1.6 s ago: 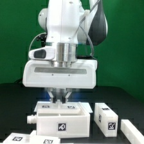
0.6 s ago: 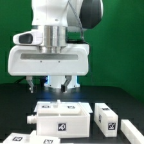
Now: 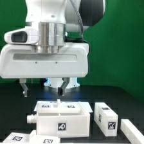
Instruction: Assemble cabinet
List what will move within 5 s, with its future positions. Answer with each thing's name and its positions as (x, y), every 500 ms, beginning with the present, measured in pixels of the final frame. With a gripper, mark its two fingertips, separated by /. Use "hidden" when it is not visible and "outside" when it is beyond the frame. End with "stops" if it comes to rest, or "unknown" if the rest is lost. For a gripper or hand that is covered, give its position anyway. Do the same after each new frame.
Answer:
white cabinet door with handle: (32, 141) (32, 141) (32, 141) (32, 141) (32, 141) (32, 141) (32, 141) (32, 141) (32, 139) (33, 131) (35, 114)
gripper: (31, 96)/(58, 95) (26, 102)/(53, 101) (22, 111)/(50, 110) (20, 114)/(48, 113) (19, 121)/(47, 120) (17, 123)/(45, 123) (19, 131)/(46, 131) (21, 136)/(49, 136) (25, 137)/(40, 137) (32, 128)/(34, 128) (34, 106)/(37, 106)

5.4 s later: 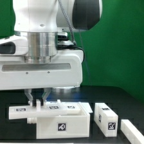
white cabinet door with handle: (38, 111) (31, 111) (27, 111) (25, 110) (21, 108) (15, 105) (11, 111) (6, 126) (20, 135) (24, 137) (24, 137)
gripper: (36, 105)/(39, 105) (29, 105)/(31, 104) (26, 105)/(27, 104) (21, 103)/(21, 102) (17, 102)/(15, 101) (12, 102)/(10, 100) (10, 100)/(7, 99) outside (2, 113)/outside outside outside

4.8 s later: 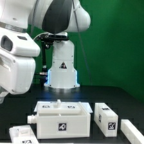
gripper: outside outside outside outside/(7, 94) outside/(12, 97) outside/(12, 102) outside/(14, 105) (10, 107)/(14, 117) (21, 116)/(28, 127) (22, 122)/(29, 134) (23, 125)/(30, 139)

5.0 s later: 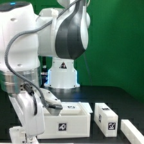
white cabinet door with handle: (24, 137) (23, 137) (17, 129) (12, 120) (11, 117) (10, 115) (7, 112) (3, 111) (6, 112) (9, 113) (11, 114)
gripper: (23, 125)/(30, 139) (25, 131)/(27, 133) (18, 123)/(19, 124) (13, 110)/(14, 111) (12, 110)/(14, 111) (8, 106)/(11, 106) (7, 106)/(10, 106) (2, 105)/(5, 104) (3, 105)/(6, 105) (9, 107)/(11, 106) (9, 107)/(12, 107)

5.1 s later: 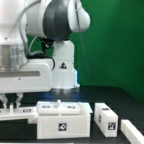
white cabinet door with handle: (11, 114) (12, 115) (13, 115) (15, 116) (18, 117) (22, 118) (28, 118) (34, 119) (34, 119) (45, 119) (50, 119)
white cabinet body: (62, 121) (62, 121) (63, 121) (64, 121) (64, 121) (64, 121) (66, 121) (67, 121) (67, 121) (72, 122) (75, 123)
white cabinet door with handle: (59, 108) (59, 108) (59, 108) (59, 108) (59, 108) (59, 108) (60, 109) (61, 109) (61, 109) (66, 110) (70, 111)
gripper: (10, 107)/(13, 107) (11, 108)/(13, 108) (12, 109)/(15, 109) (14, 110)/(16, 109) (14, 110)/(17, 110) (18, 110)/(20, 110) (21, 111)/(23, 110) (32, 111)/(34, 111) (32, 112)/(35, 111) (42, 112)/(45, 112) (49, 112)/(51, 112)

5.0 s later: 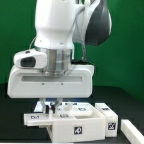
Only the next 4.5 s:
white cabinet door with handle: (50, 119) (54, 119) (61, 120) (73, 120) (82, 120) (79, 120) stops
white cabinet body: (75, 123) (75, 124) (76, 124) (78, 125) (82, 126) stops
white cabinet door with handle: (70, 111) (71, 111) (72, 112) (74, 112) (77, 113) stops
gripper: (49, 112)/(51, 112) (50, 113)/(52, 113) (59, 113)/(62, 113) (71, 114)/(74, 114) (80, 114)/(83, 114) (70, 110)/(82, 110) (52, 89)/(78, 89) (50, 94)/(74, 92) (47, 96)/(64, 89) (47, 98)/(53, 90)

